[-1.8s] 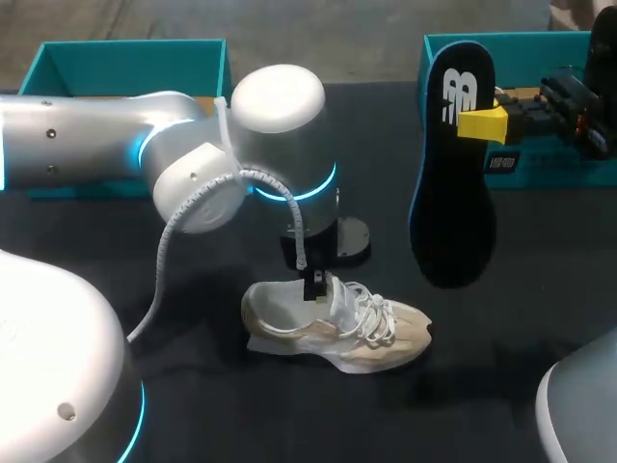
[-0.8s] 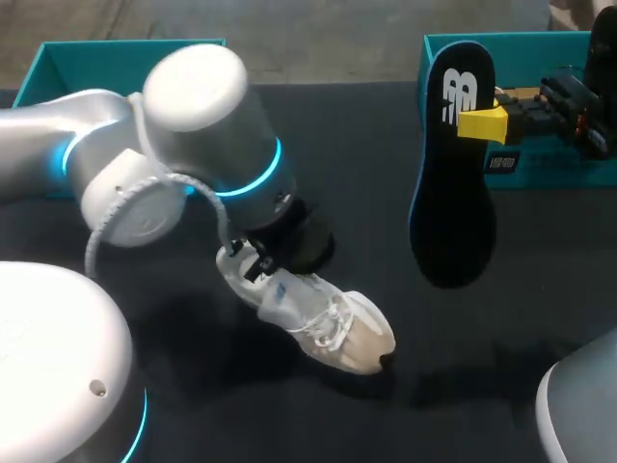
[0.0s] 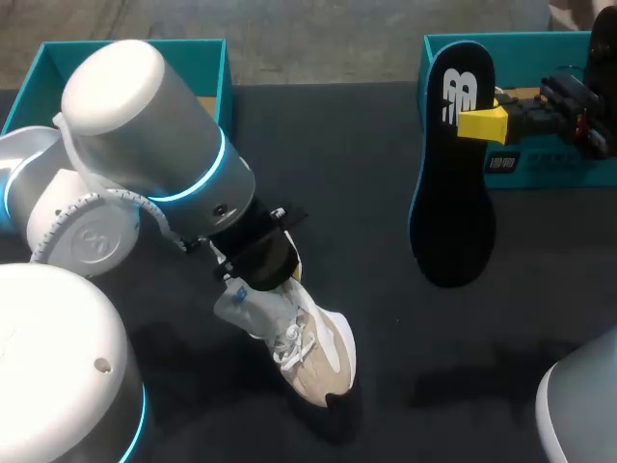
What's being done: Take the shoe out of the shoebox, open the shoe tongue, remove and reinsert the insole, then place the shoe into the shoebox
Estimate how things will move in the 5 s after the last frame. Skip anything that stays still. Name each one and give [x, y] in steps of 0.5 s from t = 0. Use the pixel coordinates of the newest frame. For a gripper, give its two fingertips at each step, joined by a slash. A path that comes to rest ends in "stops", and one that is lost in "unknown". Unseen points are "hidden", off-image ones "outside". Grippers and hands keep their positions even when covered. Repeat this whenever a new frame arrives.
white and beige sneaker: [288, 314] [275, 328] [285, 345] [294, 347] [301, 347] [304, 348] [311, 349] [317, 349] stops
robot's left gripper: [292, 276]/[290, 278] [290, 296]/[287, 296] [304, 316]/[300, 316] [313, 315]/[310, 315] [316, 317]/[313, 318] [317, 320]/[314, 321] [329, 317]/[321, 318] [344, 316]/[327, 319] [354, 307]/[325, 311] [361, 310]/[331, 313] [356, 311]/[333, 312]

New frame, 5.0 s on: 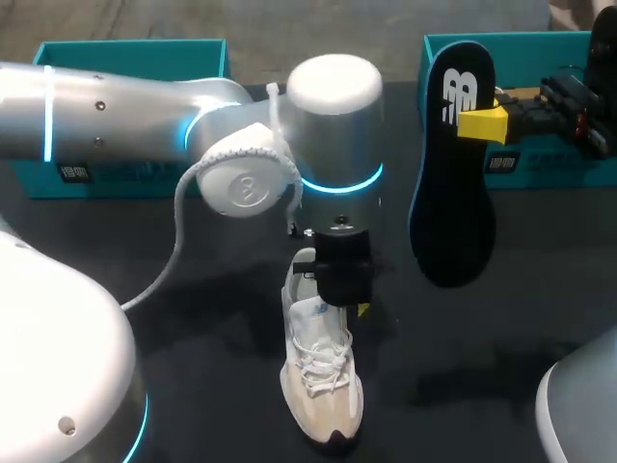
black and blue insole: [454, 167] [454, 167] [454, 167] [454, 167] [454, 167] [454, 167] [454, 167] [454, 168] [454, 169] [442, 150] [430, 132]
robot's left gripper: [356, 311]/[333, 312] [351, 313]/[348, 313] [349, 313]/[345, 313] [371, 296]/[336, 300] [373, 251]/[321, 273] [338, 222]/[293, 251] [287, 192]/[262, 231] [272, 179]/[258, 221] [243, 162]/[242, 204] [235, 151]/[239, 191] [233, 143]/[240, 184]
robot's right gripper: [457, 124]/[456, 123] [457, 124]/[456, 123] [457, 124]/[456, 123] [457, 124]/[456, 123] [457, 124]/[456, 123] [457, 124]/[457, 123] [457, 124]/[457, 123] [457, 124]/[457, 123] [458, 124]/[457, 123] [449, 94]/[449, 94] [423, 74]/[423, 74]

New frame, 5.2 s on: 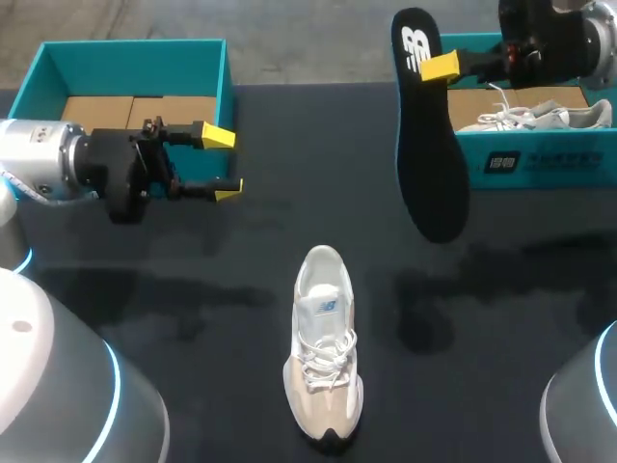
black and blue insole: [428, 127] [433, 116] [428, 123] [399, 128] [374, 133] [360, 142] [344, 156] stops
robot's left gripper: [233, 143]/[240, 184] [232, 143]/[239, 184] [233, 143]/[240, 184] [232, 143]/[240, 184] [232, 143]/[239, 184] [254, 149]/[259, 188] [283, 146]/[286, 184] [306, 144]/[309, 180] [321, 149]/[322, 168] [325, 146]/[325, 156] [331, 148]/[330, 154]
robot's right gripper: [420, 73]/[420, 74] [423, 59]/[423, 60] [425, 65]/[425, 66] [394, 70]/[394, 71] [361, 79]/[361, 80] [355, 88]/[355, 90] [336, 105]/[336, 107] stops

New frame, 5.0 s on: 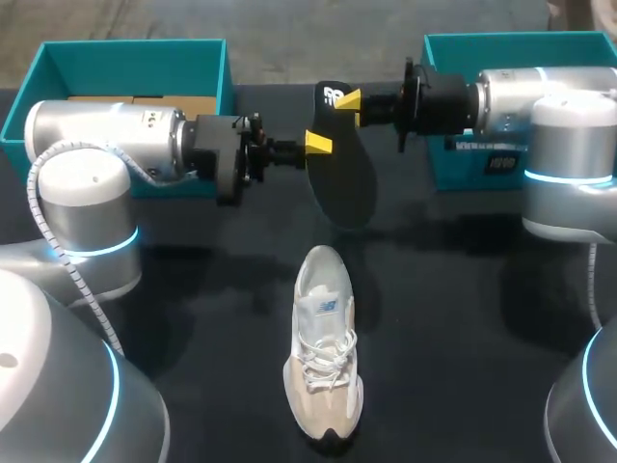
black and blue insole: [340, 157] [341, 156] [308, 156] [278, 168] [254, 174] [250, 159] [254, 145] [258, 142] [260, 142] [263, 147] [265, 152]
robot's left gripper: [331, 148]/[330, 154] [331, 150]/[331, 153] [297, 149]/[297, 152] [255, 158]/[255, 161] [245, 164]/[244, 168] [242, 157]/[241, 161] [245, 144]/[244, 148] [245, 137]/[245, 140] [248, 138]/[247, 140] [254, 134]/[253, 135] [257, 138]/[256, 137]
robot's right gripper: [335, 107]/[335, 108] [336, 102]/[336, 111] [350, 103]/[347, 149] [356, 110]/[353, 159] stops

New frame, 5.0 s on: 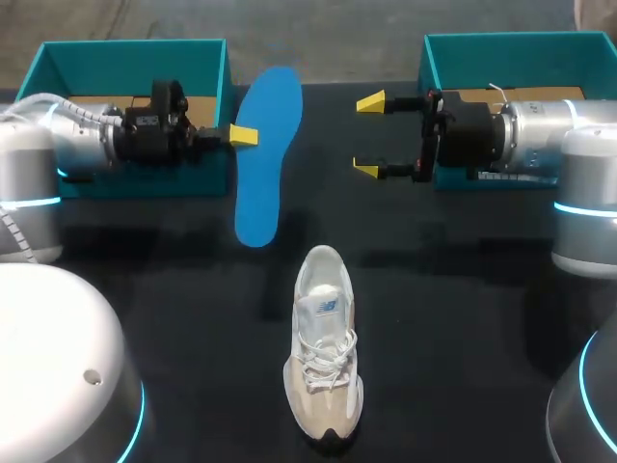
black and blue insole: [265, 152] [273, 160] [280, 168] [287, 174] stops
robot's left gripper: [257, 138]/[256, 137] [264, 150]/[263, 148] [267, 156]/[267, 153] [279, 153]/[279, 151] stops
robot's right gripper: [356, 110]/[354, 159] [356, 110]/[354, 159] [356, 110]/[353, 159] [355, 114]/[355, 162] [344, 76]/[362, 129] [323, 46]/[361, 96] [296, 43]/[352, 79] [265, 63]/[328, 85] [245, 77]/[309, 88] [230, 80]/[296, 89] [267, 76]/[330, 95]

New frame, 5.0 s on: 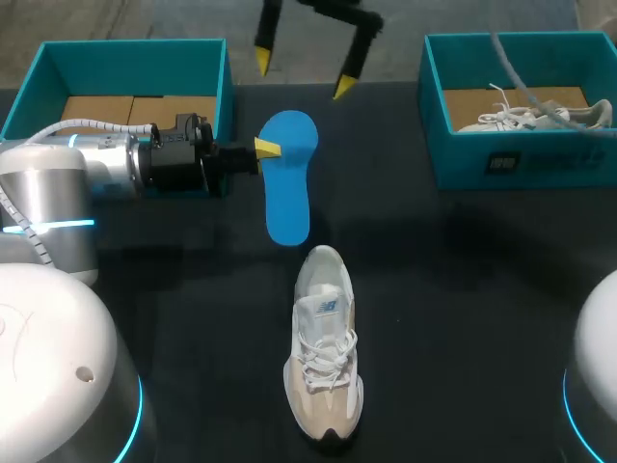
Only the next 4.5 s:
black and blue insole: [288, 176] [288, 176] [288, 176] [288, 176] [285, 169] [275, 148] [264, 121] [254, 103] [252, 104] [248, 117]
robot's left gripper: [280, 153]/[279, 151] [280, 153]/[279, 151] [280, 153]/[279, 151] [280, 153]/[279, 151] [280, 153]/[279, 151] [266, 138]/[265, 136] [255, 119]/[255, 119] [244, 112]/[244, 114] [245, 114]/[245, 117] [235, 122]/[235, 126]
robot's right gripper: [267, 76]/[330, 95] [301, 82]/[355, 116] [316, 85]/[354, 130] [328, 84]/[347, 136] [337, 93]/[342, 145] stops

